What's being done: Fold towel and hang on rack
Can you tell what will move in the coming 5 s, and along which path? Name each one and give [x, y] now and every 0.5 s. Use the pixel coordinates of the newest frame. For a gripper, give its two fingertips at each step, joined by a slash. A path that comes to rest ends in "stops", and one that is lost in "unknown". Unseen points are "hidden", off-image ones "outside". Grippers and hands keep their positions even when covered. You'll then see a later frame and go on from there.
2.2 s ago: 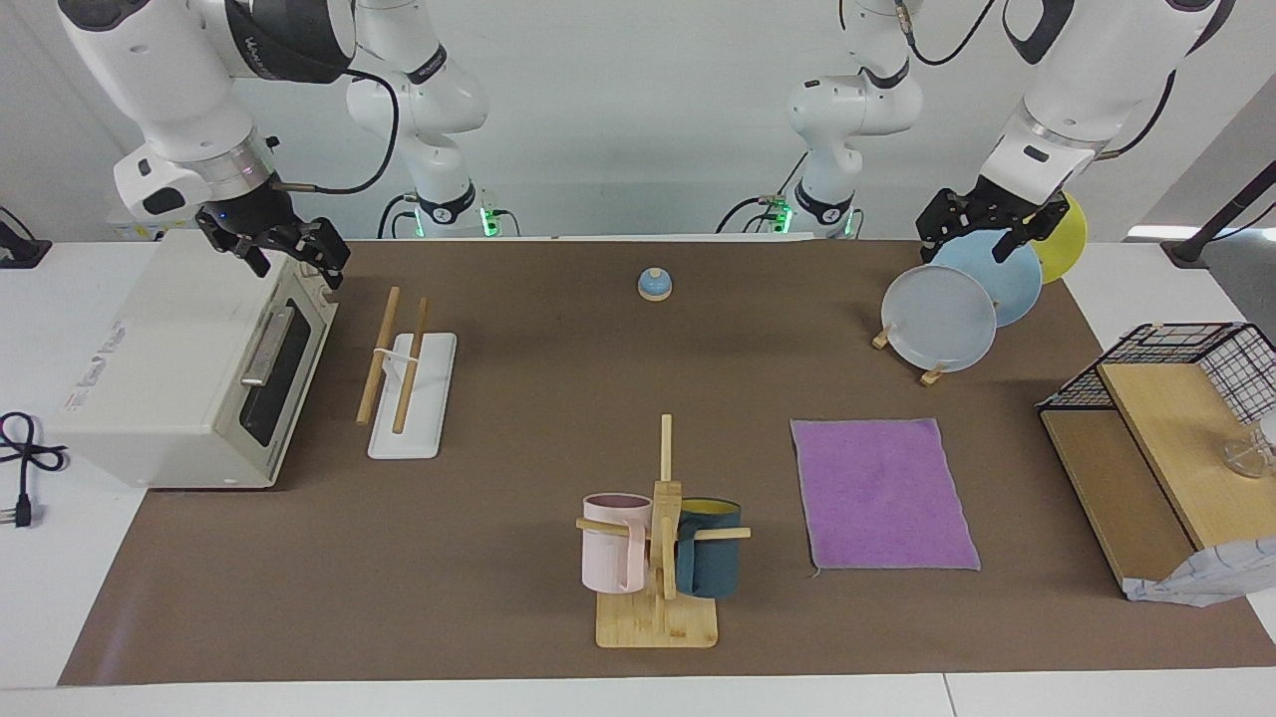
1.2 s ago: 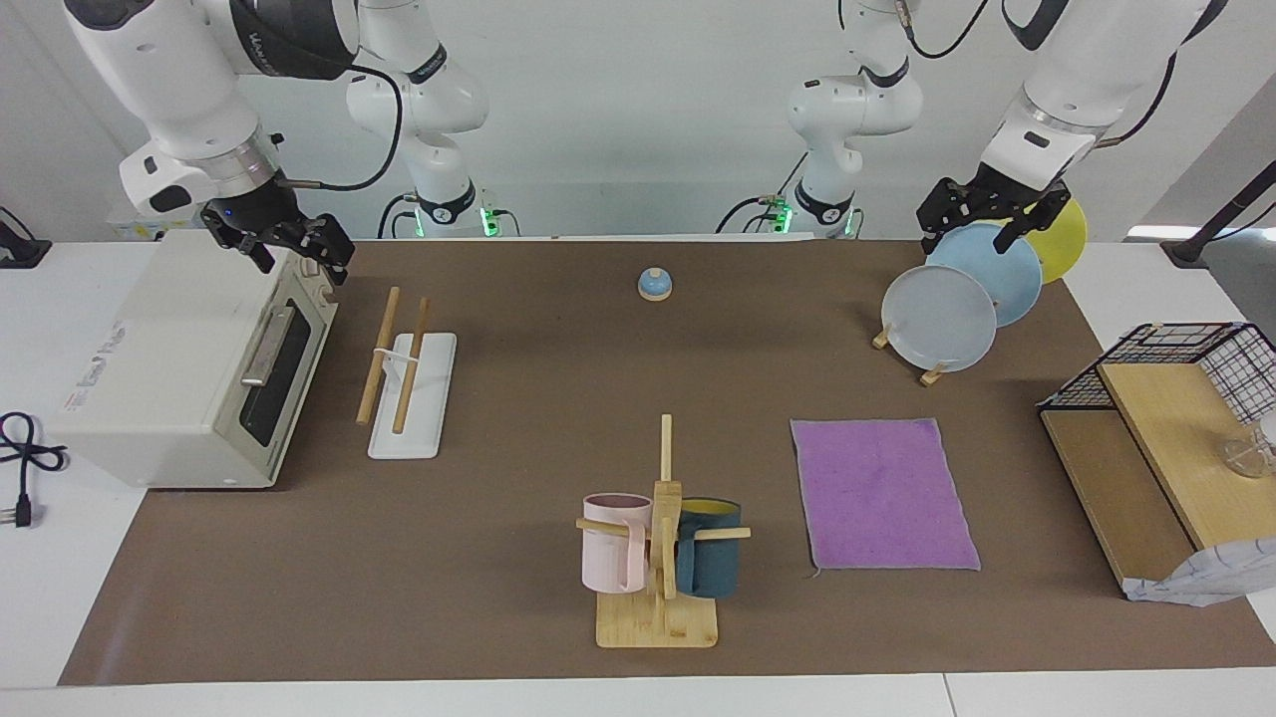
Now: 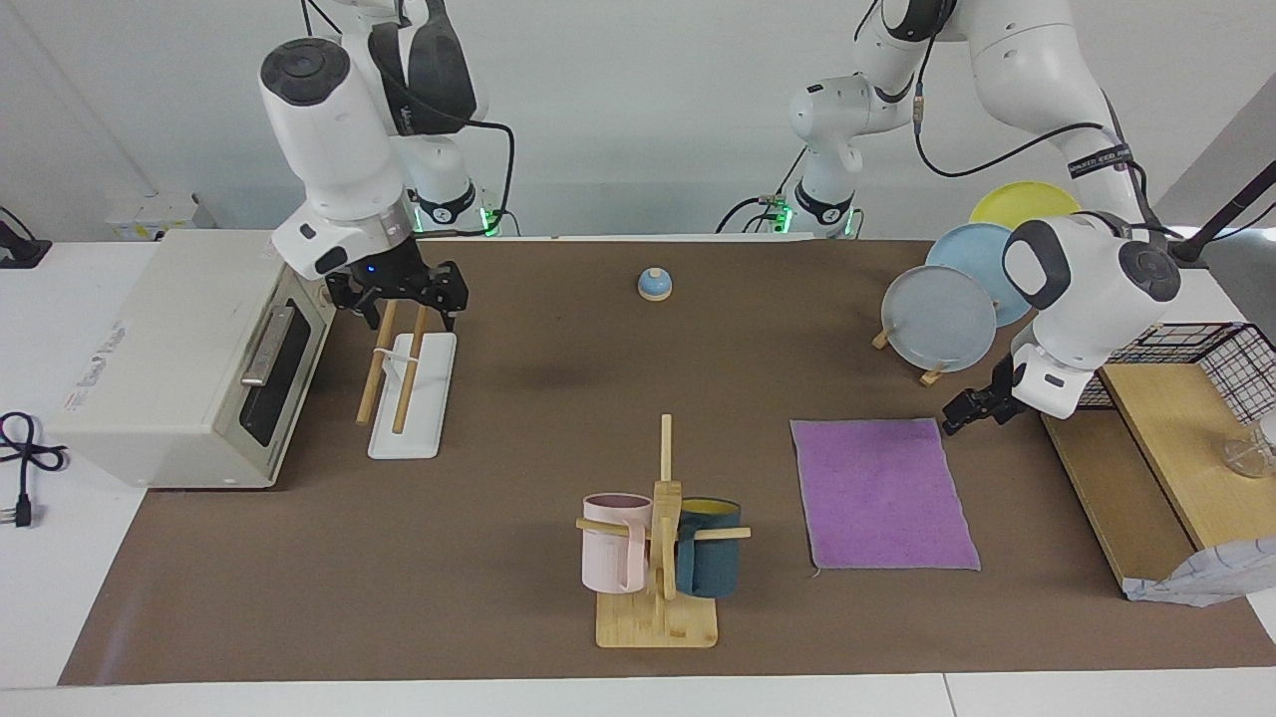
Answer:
purple and grey towel: [883, 492] [883, 492] [883, 492] [883, 492] [883, 492] [884, 491] [864, 488] [831, 484] stops
robot's left gripper: [948, 440]/[989, 429] [939, 448]/[971, 438] [931, 444]/[954, 437] [934, 441]/[941, 438] [937, 439]/[938, 439] [944, 428]/[945, 428] [833, 413]/[835, 414] [787, 425]/[791, 425] [806, 417]/[853, 419] [818, 430]/[862, 437] [815, 435]/[852, 442]
robot's right gripper: [405, 337]/[472, 338] [476, 353]/[541, 351] [512, 353]/[575, 350] [523, 357]/[583, 353] stops

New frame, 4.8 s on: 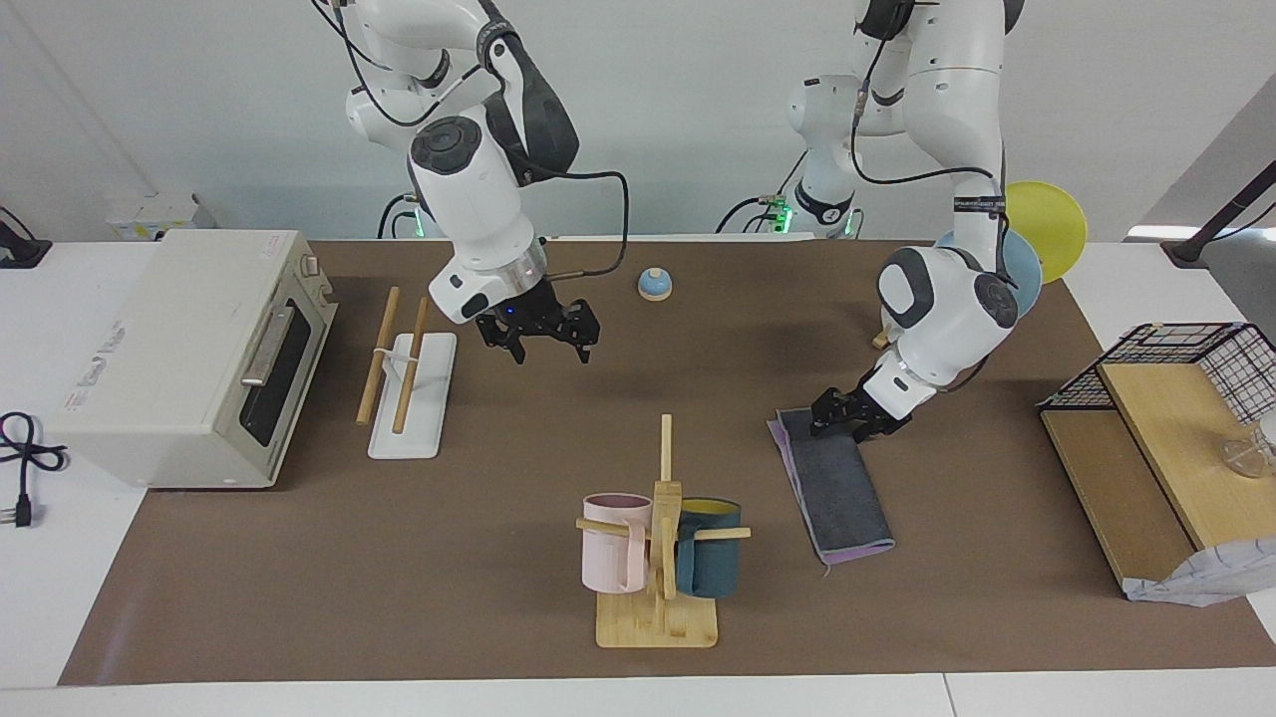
purple and grey towel: [831, 484] [828, 484] [832, 486] [821, 426] [776, 391] [741, 357] [721, 367] [718, 367] [722, 364] [693, 363] [647, 364]
robot's left gripper: [815, 434]/[855, 442] [828, 440]/[838, 442] [838, 438]/[839, 439] [833, 404]/[834, 403] [778, 359]/[778, 358] [753, 337]/[752, 336] [731, 338]/[731, 337] [730, 337]/[729, 336] [729, 335]/[728, 334] [728, 335]/[728, 334] [740, 348]/[724, 313]
robot's right gripper: [524, 359]/[584, 358] [536, 357]/[595, 355] [551, 356]/[605, 359] [574, 349]/[619, 361] [627, 333]/[648, 361] [679, 305]/[680, 349] [714, 293]/[712, 335] [708, 310]/[708, 349] [713, 332]/[714, 349] [714, 340]/[714, 341] [697, 345]/[698, 346]

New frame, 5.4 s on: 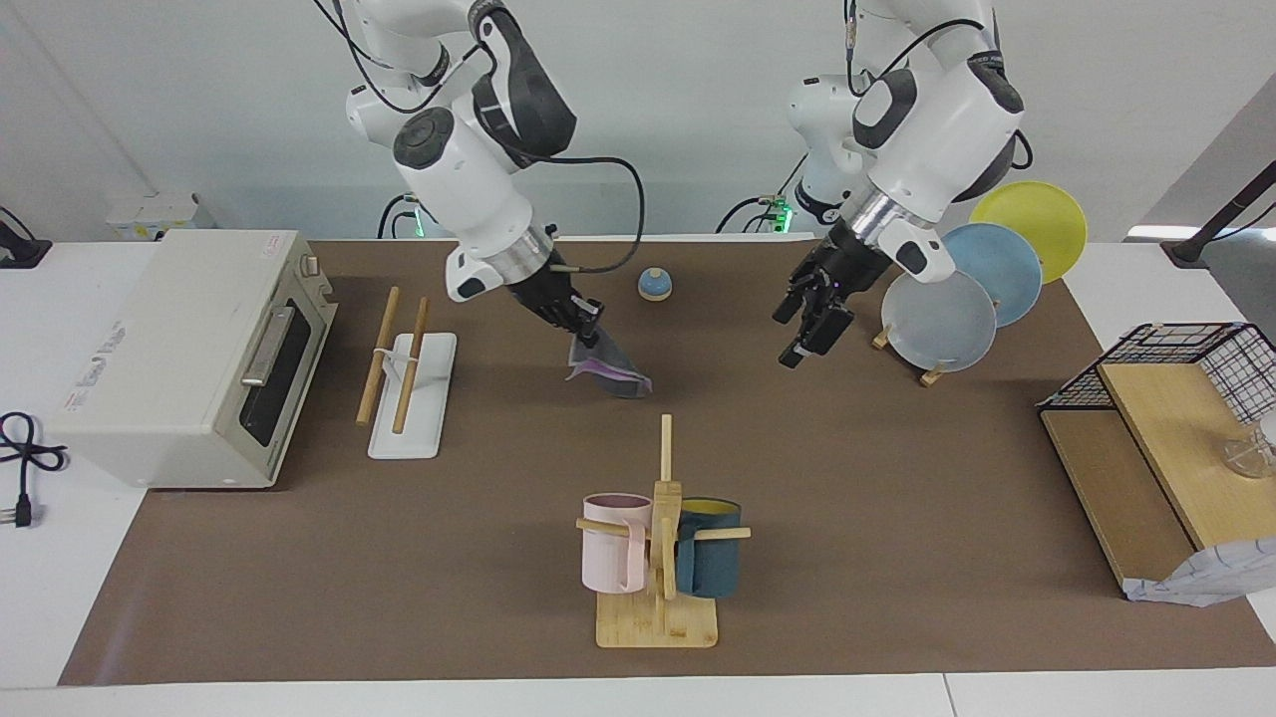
purple and grey towel: [606, 364] [504, 361] [439, 362] [409, 361] [389, 363] [389, 368] [405, 372] stops
robot's left gripper: [787, 362]/[778, 322] [860, 362]/[882, 336] [915, 334]/[971, 321] [915, 301]/[979, 296] [922, 278]/[988, 274] [923, 273]/[990, 270] [923, 273]/[990, 270] [930, 273]/[996, 270] stops
robot's right gripper: [593, 342]/[595, 342] [469, 326]/[471, 327] [388, 334]/[389, 335] [349, 339]/[351, 339] [320, 339]/[322, 339] [312, 339]/[322, 339] [283, 333]/[344, 332] [282, 290]/[354, 289] [280, 261]/[352, 261] [274, 274]/[346, 274] [270, 278]/[343, 279]

